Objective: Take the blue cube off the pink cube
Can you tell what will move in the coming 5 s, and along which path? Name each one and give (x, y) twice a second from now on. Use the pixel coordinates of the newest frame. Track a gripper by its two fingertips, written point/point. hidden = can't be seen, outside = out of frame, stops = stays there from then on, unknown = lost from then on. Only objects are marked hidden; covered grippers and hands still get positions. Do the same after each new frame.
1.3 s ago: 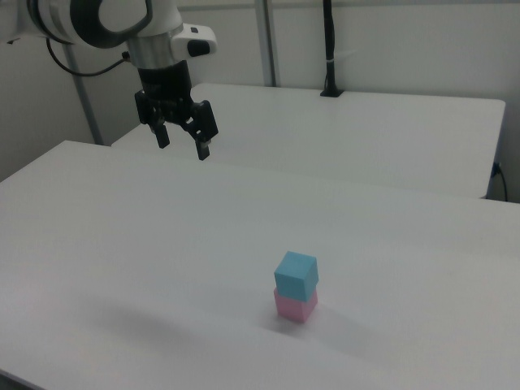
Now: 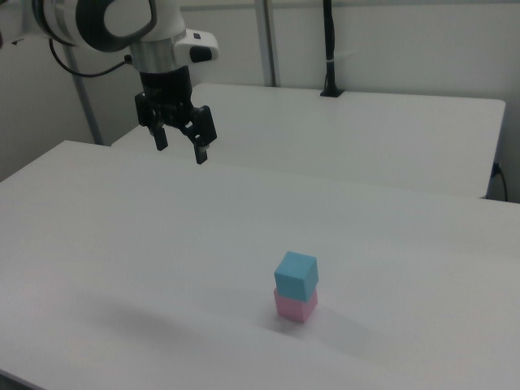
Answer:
gripper: (201, 162)/(165, 150) (201, 162)/(165, 150) (200, 163)/(163, 151) (199, 163)/(162, 151) (202, 164)/(165, 154) (242, 184)/(196, 179) (290, 220)/(245, 213) (309, 253)/(266, 245) (321, 272)/(278, 263) (314, 280)/(281, 273) (314, 268)/(282, 262)

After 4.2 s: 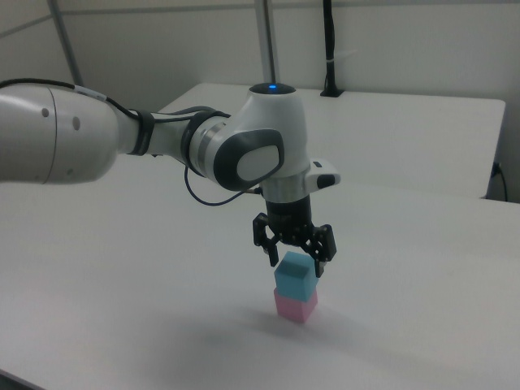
blue cube: (297, 276) (297, 276) (297, 276) (296, 276) (295, 276) (302, 273) (323, 277) (349, 298) (374, 320) (382, 333) (379, 339)
gripper: (320, 276)/(278, 266) (313, 278)/(282, 272) (314, 264)/(283, 258) (318, 265)/(276, 257) (311, 275)/(276, 268) (308, 272)/(284, 268) (338, 270)/(313, 266) (380, 300)/(353, 294) (400, 327)/(372, 319) (399, 339)/(370, 331) (412, 335)/(362, 321)

